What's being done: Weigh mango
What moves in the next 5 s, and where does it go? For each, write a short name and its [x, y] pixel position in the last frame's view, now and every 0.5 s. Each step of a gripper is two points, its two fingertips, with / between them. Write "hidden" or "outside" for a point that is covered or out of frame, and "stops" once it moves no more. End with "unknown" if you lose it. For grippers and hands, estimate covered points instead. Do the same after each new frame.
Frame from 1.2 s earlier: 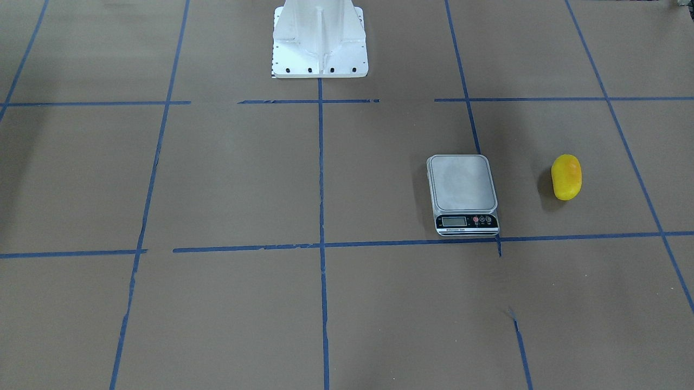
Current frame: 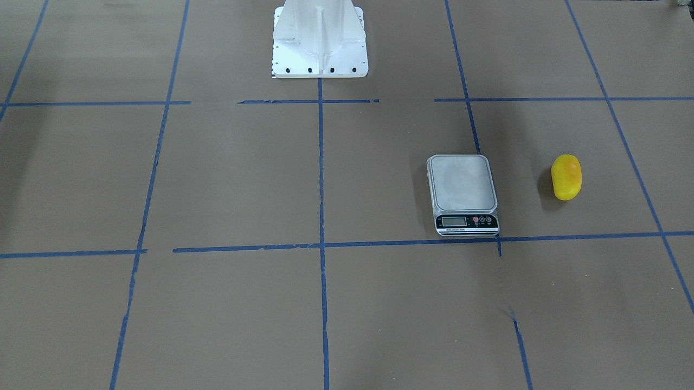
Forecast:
yellow mango: [566, 177] [566, 177] [566, 177] [567, 177] [566, 177] [555, 174] [508, 176] [461, 178] stops
robot's left gripper: outside [671, 171]/[630, 164] [598, 173]/[561, 169] [591, 177]/[555, 174] [587, 185]/[553, 182] [561, 177]/[537, 177] [505, 185]/[484, 190] [470, 183]/[449, 189] [478, 183]/[457, 190] [482, 183]/[458, 190] [511, 185]/[479, 194]

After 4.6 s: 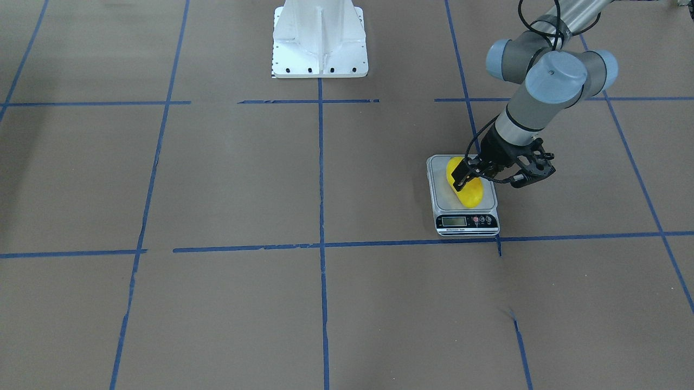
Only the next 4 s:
robot's left gripper: [483, 182]/[457, 190] [521, 185]/[488, 193] [645, 168]/[604, 165] outside outside outside outside outside outside

